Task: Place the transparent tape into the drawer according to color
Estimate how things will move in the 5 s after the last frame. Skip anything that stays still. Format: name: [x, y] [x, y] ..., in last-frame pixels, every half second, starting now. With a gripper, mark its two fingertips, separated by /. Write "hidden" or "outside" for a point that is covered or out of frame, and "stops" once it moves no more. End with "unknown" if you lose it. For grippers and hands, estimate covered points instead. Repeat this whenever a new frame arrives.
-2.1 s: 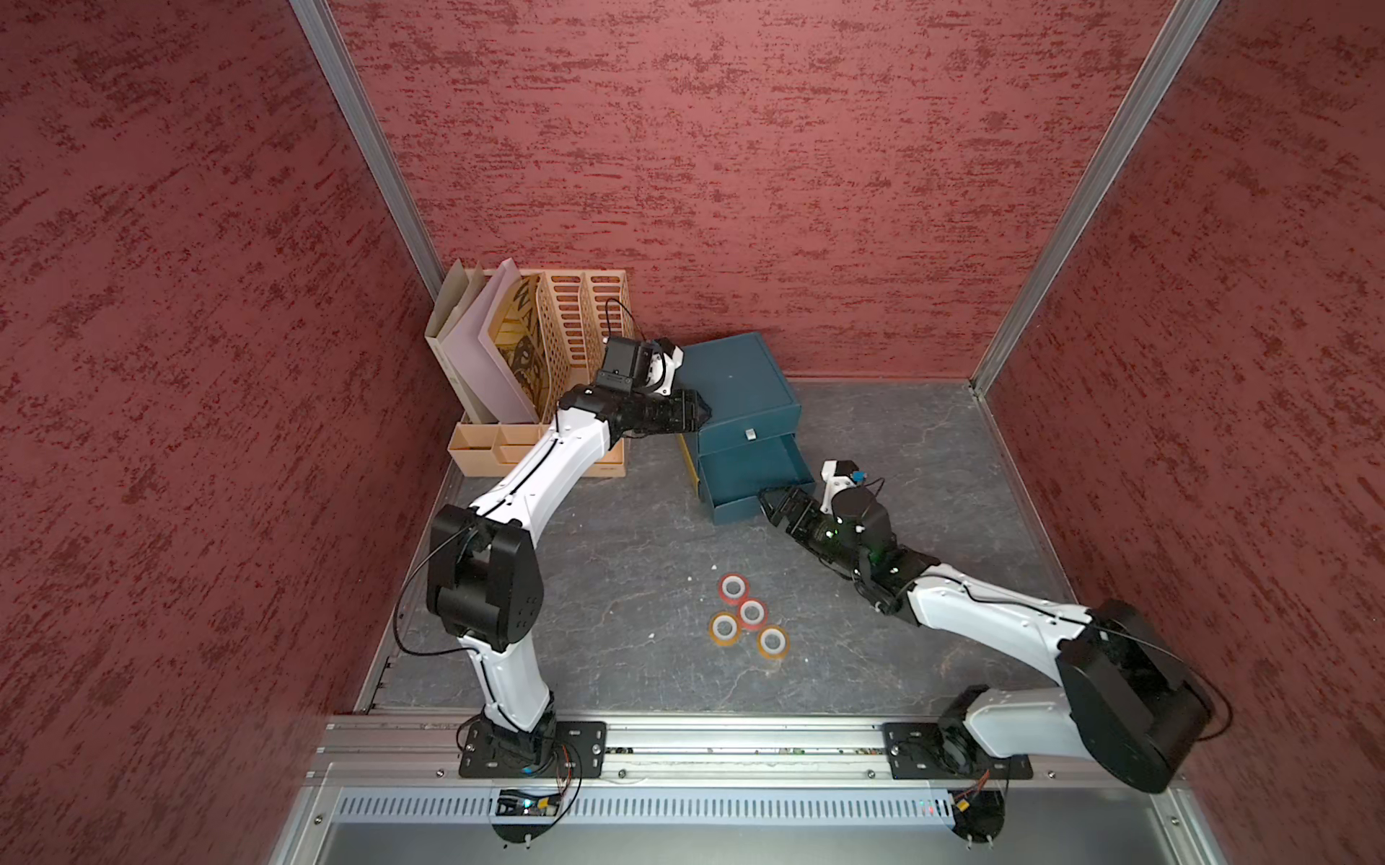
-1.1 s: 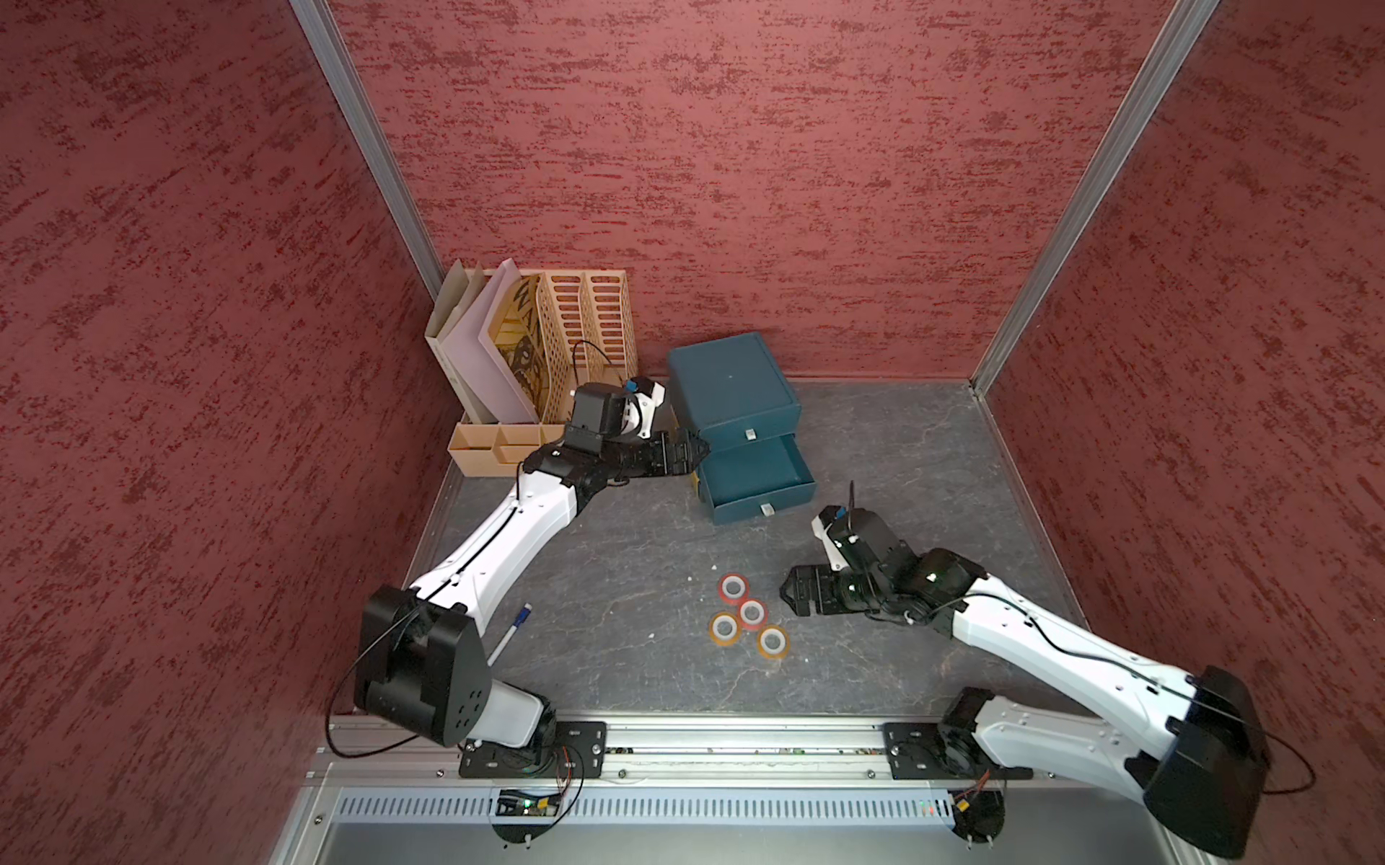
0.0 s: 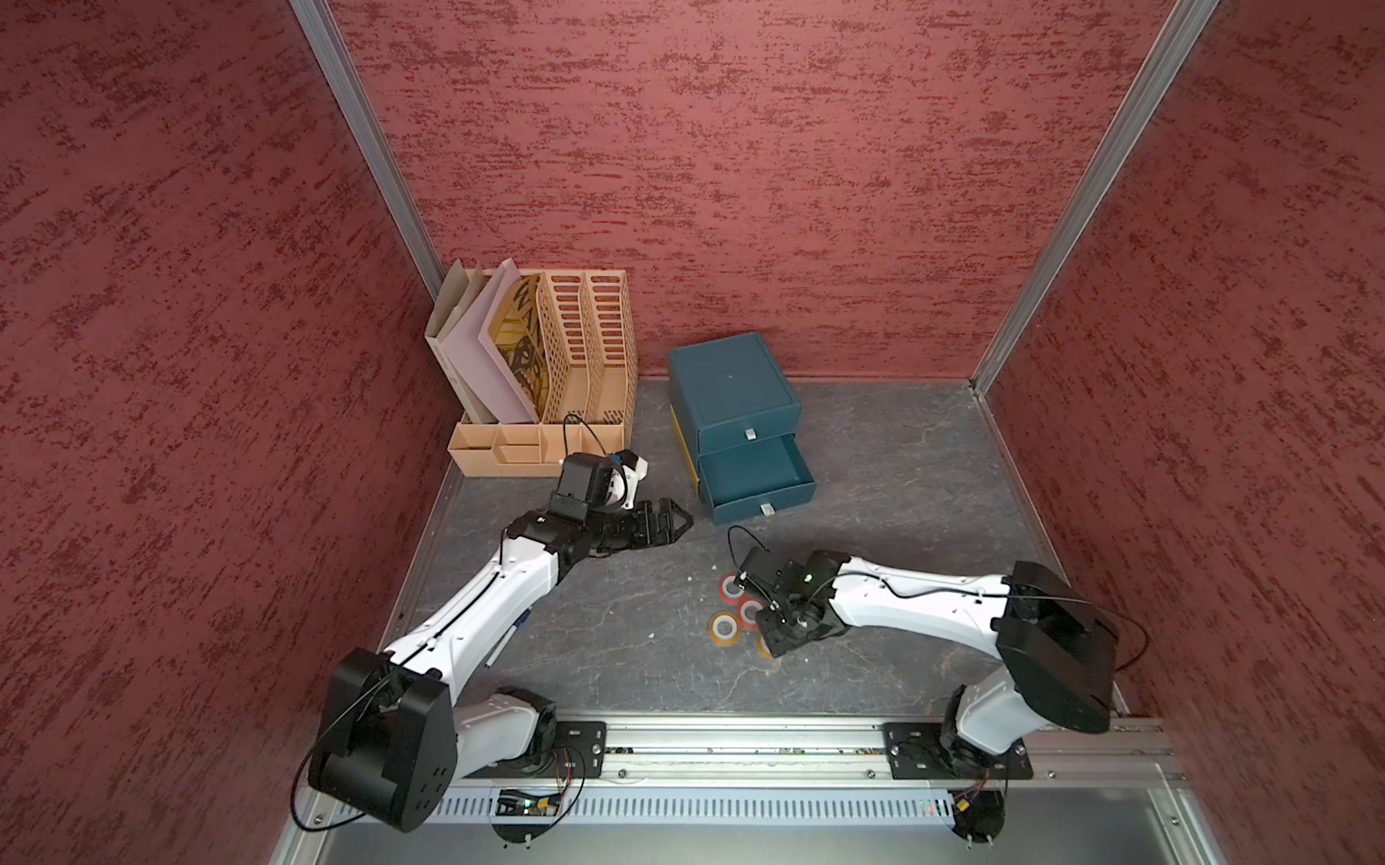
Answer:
yellow tape roll: [773, 642] [773, 642] [775, 645] [779, 649] [779, 649] [780, 648] [781, 628] [780, 543] [773, 477] [769, 472] [773, 485]
robot's left gripper: [651, 530]/[692, 522] [648, 534]/[690, 526] [645, 532]/[688, 524] [643, 534]/[686, 526] [643, 533]/[685, 525] [642, 532]/[685, 525] [642, 535]/[685, 528] [651, 549]/[693, 543] [656, 557]/[698, 552] [663, 565]/[705, 561] [666, 587]/[712, 589]
robot's right gripper: [770, 642]/[795, 630] [769, 637]/[788, 629] [771, 639]/[789, 632] [777, 642]/[797, 634] [783, 648]/[803, 641] [786, 647]/[794, 644] [792, 634]/[800, 631] [796, 537]/[805, 536] [788, 470]/[796, 470] [773, 464]/[797, 463] [763, 460]/[808, 459]

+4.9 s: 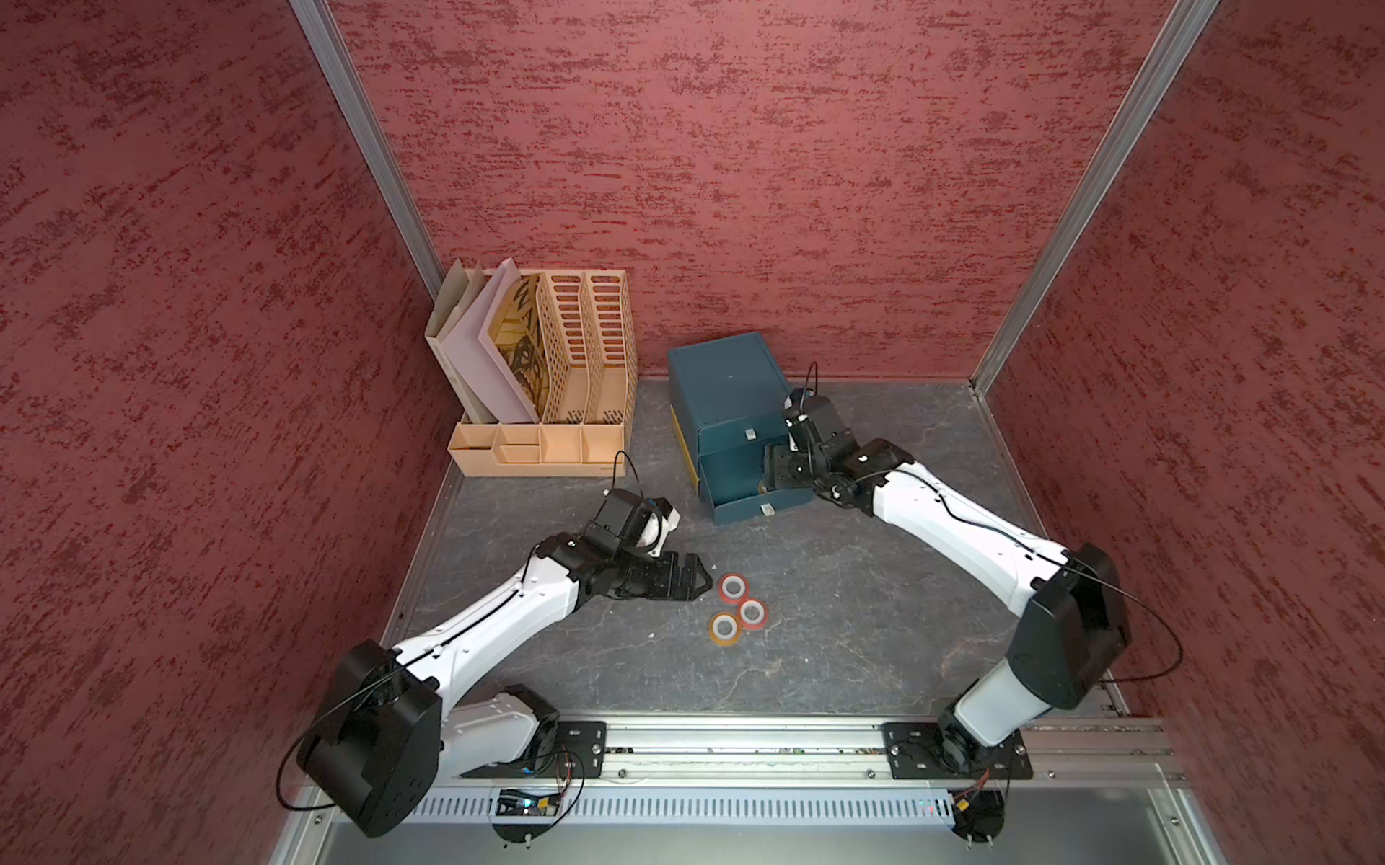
robot's left gripper: [665, 585]/[711, 586] [678, 605]/[720, 619] [686, 613]/[722, 630] [693, 616]/[724, 632] [695, 617]/[723, 631] [705, 624]/[713, 627] [704, 625]/[705, 626] [690, 617]/[715, 630] [699, 620]/[721, 632] [710, 627]/[718, 632] [709, 627]/[715, 631]
robot's right gripper: [765, 460]/[804, 460] [768, 498]/[818, 498] [794, 536]/[845, 538] [797, 536]/[849, 539] [800, 539]/[851, 541] [803, 544]/[854, 547] [806, 551]/[858, 554] stops

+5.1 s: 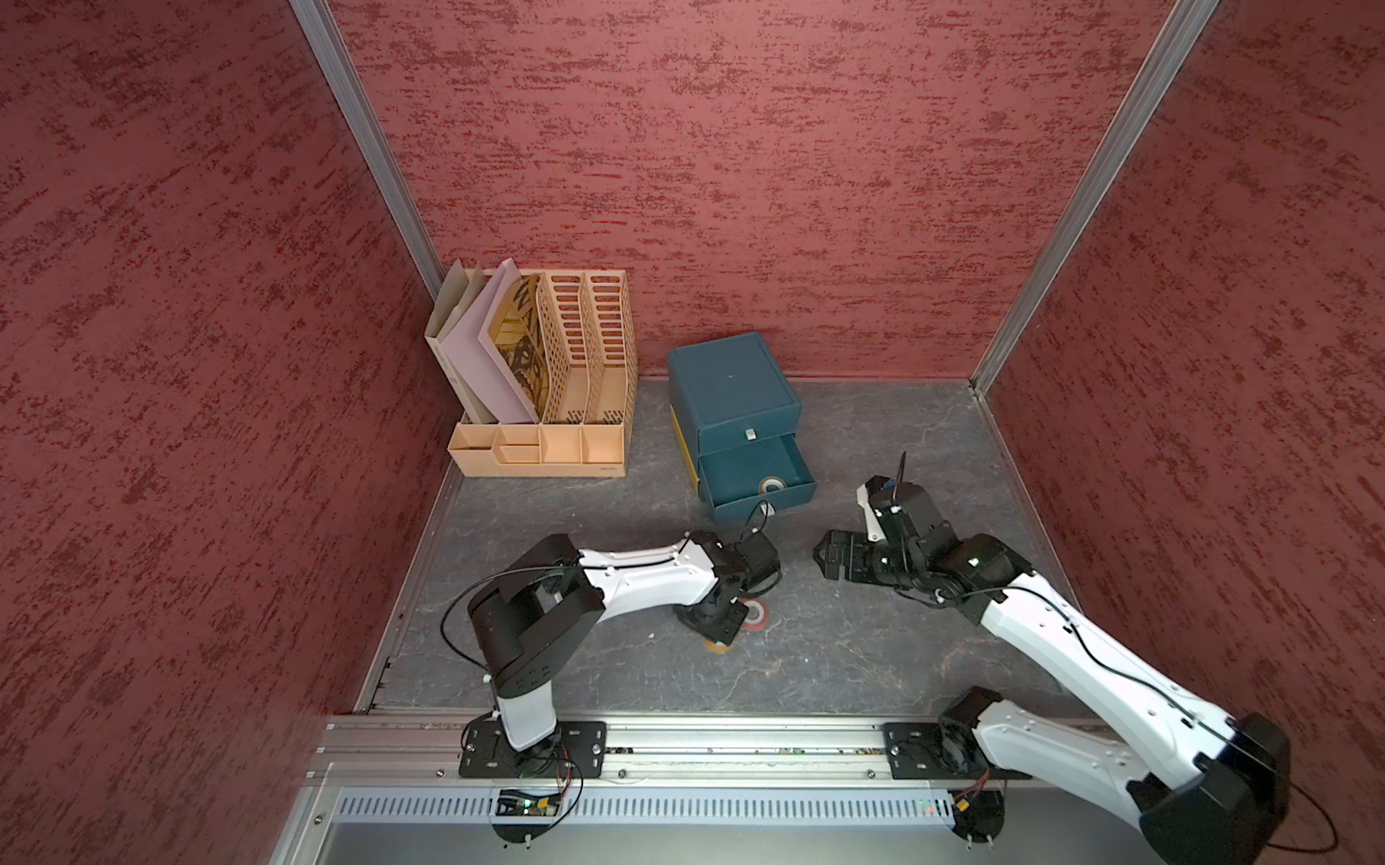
yellow tape roll: [716, 638] [714, 638] [713, 638] [713, 638] [712, 638] [712, 638] [712, 637] [709, 634] [697, 626] stops
robot's left gripper: [706, 627]/[712, 631] [699, 615]/[699, 615] [706, 628]/[727, 644] [718, 634]/[736, 651] [720, 635]/[736, 649] [720, 638]/[732, 649] [722, 640]/[726, 644] [716, 637]/[721, 641] [711, 625]/[716, 629] [719, 603]/[719, 603] [669, 600]/[715, 631]

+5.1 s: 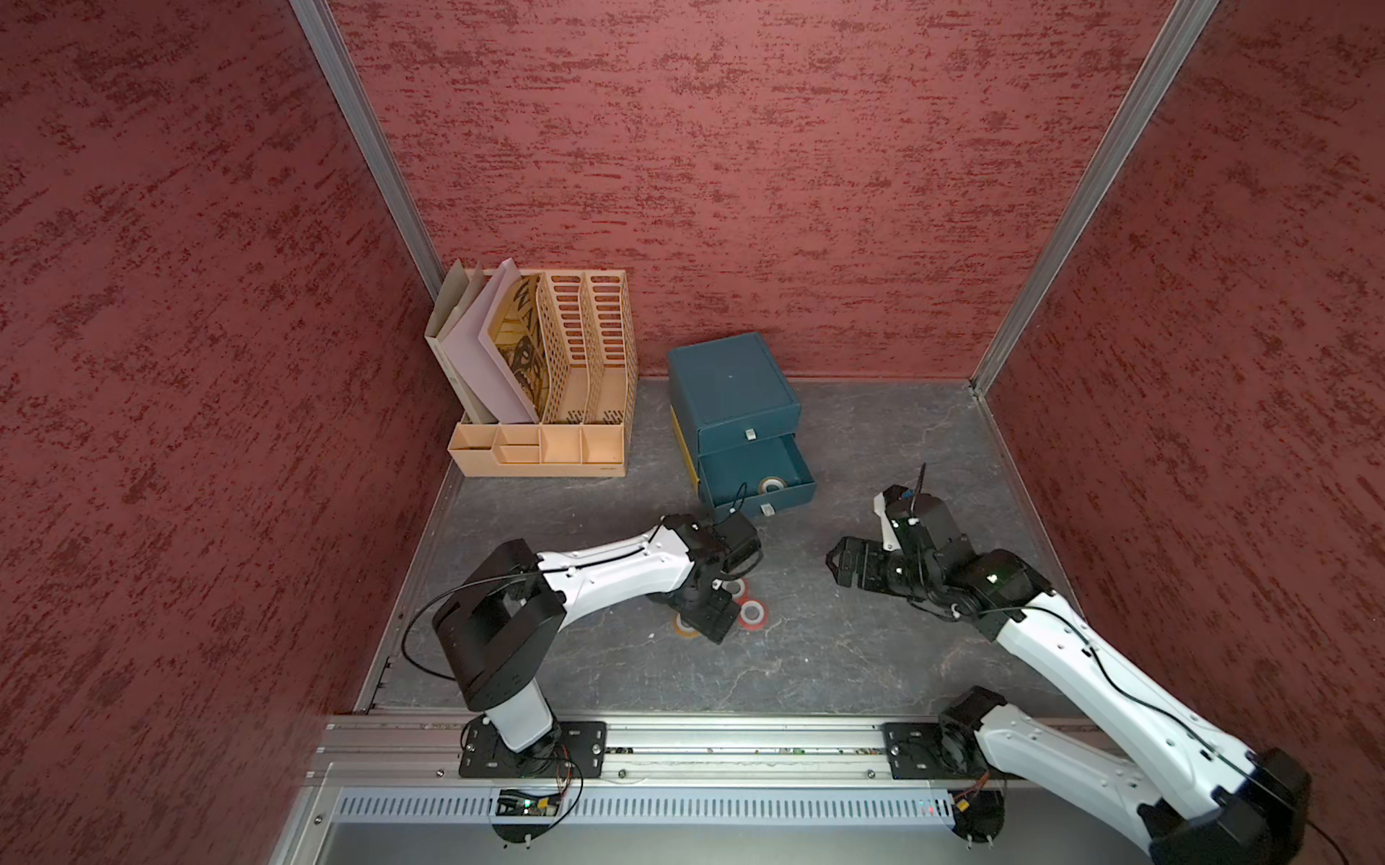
yellow tape roll: [688, 623] [688, 623] [688, 623] [687, 624] [685, 614] [692, 582] hidden hidden [728, 496] stops
robot's left gripper: [672, 601]/[716, 632] [675, 609]/[711, 634] [678, 612]/[707, 632] [677, 612]/[702, 629] [674, 598]/[699, 616] [684, 562]/[711, 581] [705, 496]/[732, 515] [727, 458]/[751, 477] [721, 435]/[767, 468] [668, 380]/[718, 381] [683, 401]/[715, 396]
robot's right gripper: [828, 559]/[879, 569] [829, 558]/[881, 568] [829, 559]/[881, 569] [830, 558]/[881, 569] [830, 558]/[882, 569] [831, 558]/[883, 568] [833, 558]/[884, 568] [836, 558]/[887, 569] [826, 556]/[877, 565] [779, 530]/[827, 528] [767, 514]/[803, 510]

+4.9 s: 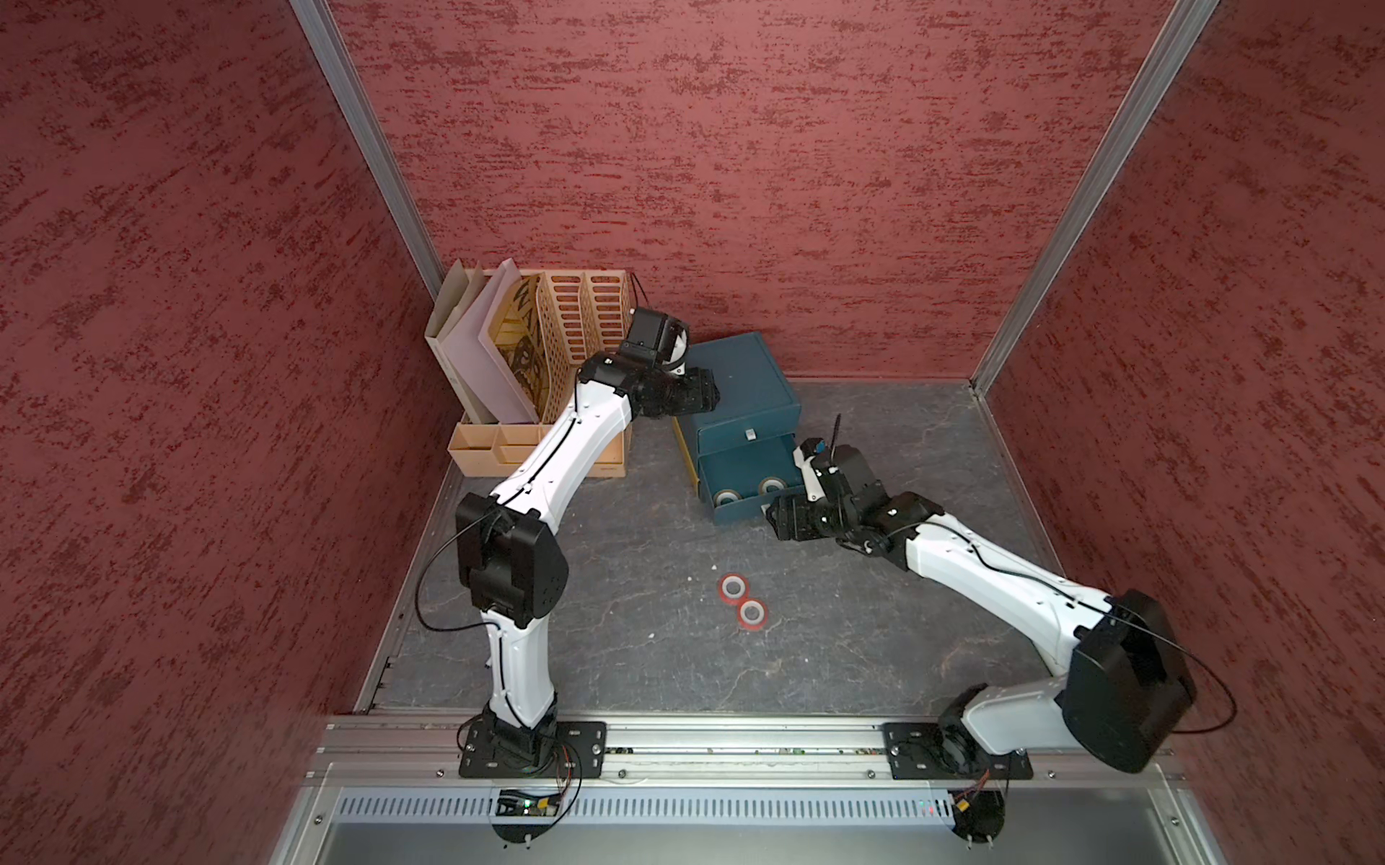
yellow tape roll: [725, 497] [725, 496] [722, 484] [716, 469] hidden hidden hidden hidden hidden hidden hidden
robot's right gripper: [767, 515]/[807, 510] [760, 509]/[786, 505] [753, 491]/[773, 489] [736, 471]/[756, 469] [729, 461]/[749, 459] [735, 481]/[757, 481] [746, 495]/[763, 505] [745, 488]/[757, 500] [745, 482]/[753, 492] [750, 484]/[750, 484] [760, 499]/[761, 500]

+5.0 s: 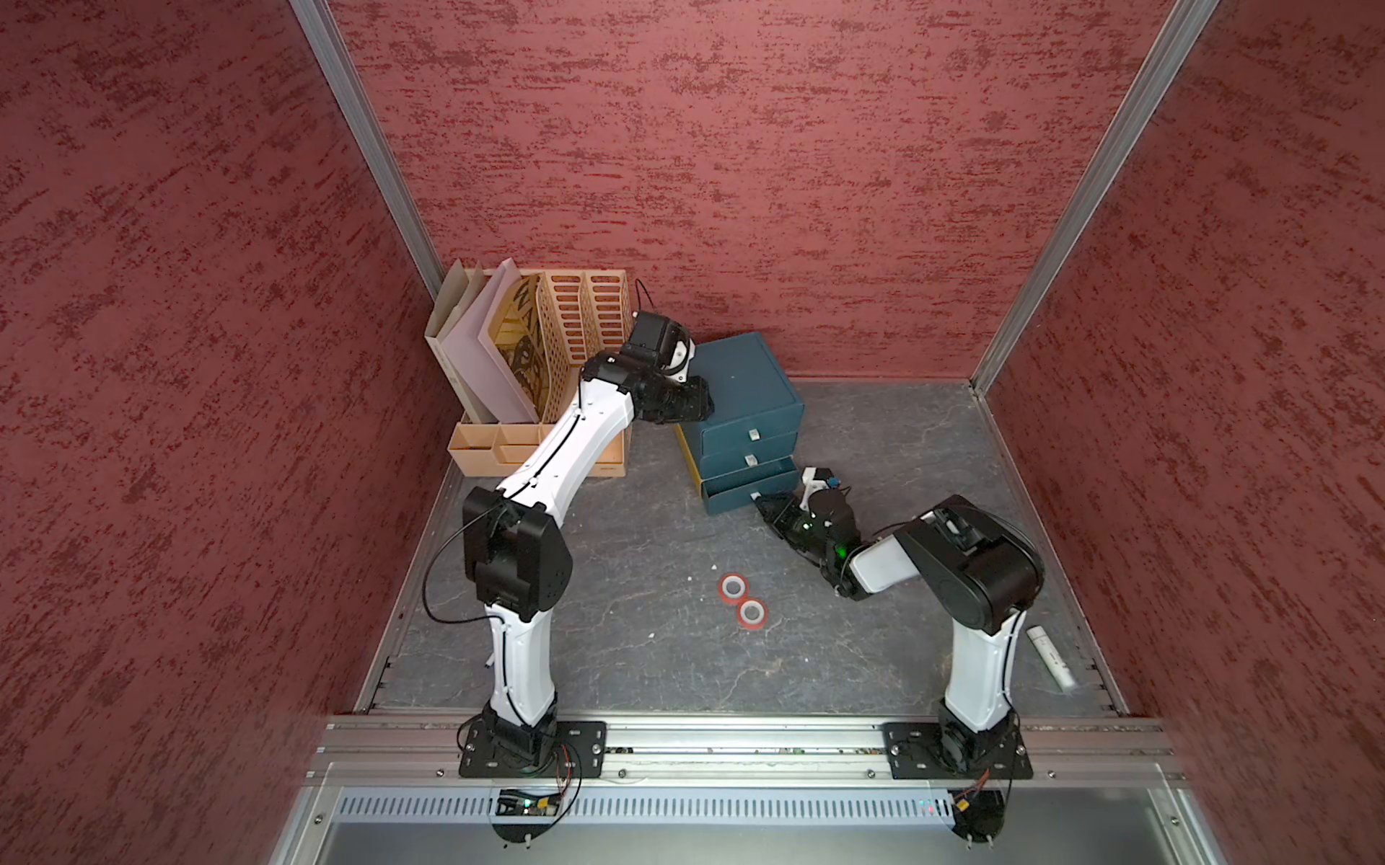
red tape roll: [751, 614] [751, 614] [751, 614] [751, 614] [751, 614] [751, 614] [751, 614] [751, 615] [751, 616] [753, 601] [755, 582]
robot's left gripper: [689, 411]/[713, 409] [690, 411]/[714, 410] [691, 412]/[717, 411] [682, 422]/[725, 419] [662, 472]/[709, 466] [649, 520]/[693, 509] [646, 537]/[690, 525] stops
robot's right gripper: [760, 499]/[761, 500] [766, 526]/[766, 526] [764, 526]/[778, 539] [758, 538]/[798, 552] [766, 583]/[803, 579] [752, 619]/[784, 608] [752, 618]/[777, 607] [753, 615]/[773, 606] [758, 614]/[765, 611] [759, 613]/[766, 610] [766, 575]/[773, 573]

